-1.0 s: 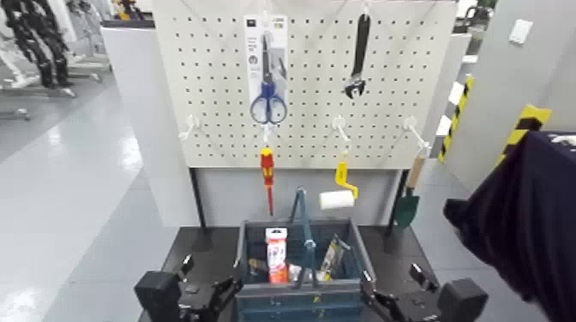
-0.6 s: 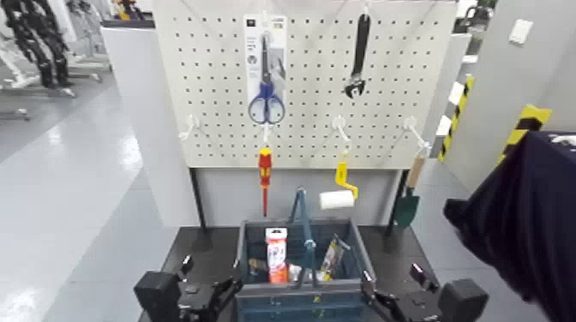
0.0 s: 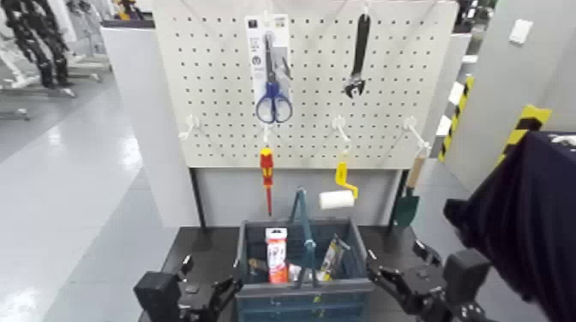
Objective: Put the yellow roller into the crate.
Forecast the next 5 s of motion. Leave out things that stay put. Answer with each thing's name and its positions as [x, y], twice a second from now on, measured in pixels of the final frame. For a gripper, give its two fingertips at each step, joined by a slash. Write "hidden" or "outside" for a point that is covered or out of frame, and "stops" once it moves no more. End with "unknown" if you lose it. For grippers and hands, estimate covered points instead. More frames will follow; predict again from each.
robot's right gripper: [369, 259]/[415, 247] [366, 235]/[408, 219] [360, 210]/[398, 192] [350, 195]/[384, 177] [337, 192]/[368, 173] [330, 186]/[359, 167] [329, 177]/[346, 166] [336, 169]/[337, 169] [337, 167]/[337, 167] [340, 164]/[340, 164] [338, 160]/[339, 160]

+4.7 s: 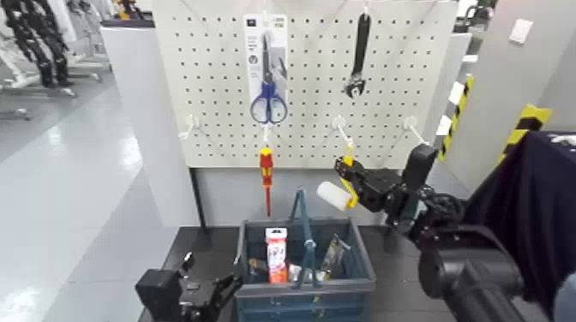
yellow paint roller: [340, 182] [344, 179] [341, 195] [337, 217] [332, 237] [326, 253] [321, 269] stops
robot's right gripper: [339, 164]/[340, 163] [342, 157]/[343, 157] [351, 175]/[352, 174] [344, 197]/[345, 197] [329, 215]/[330, 214] [320, 222]/[321, 221] [315, 224]/[325, 222] [316, 227]/[344, 219] [329, 223]/[365, 213] [346, 231]/[390, 223] [361, 251]/[408, 244]

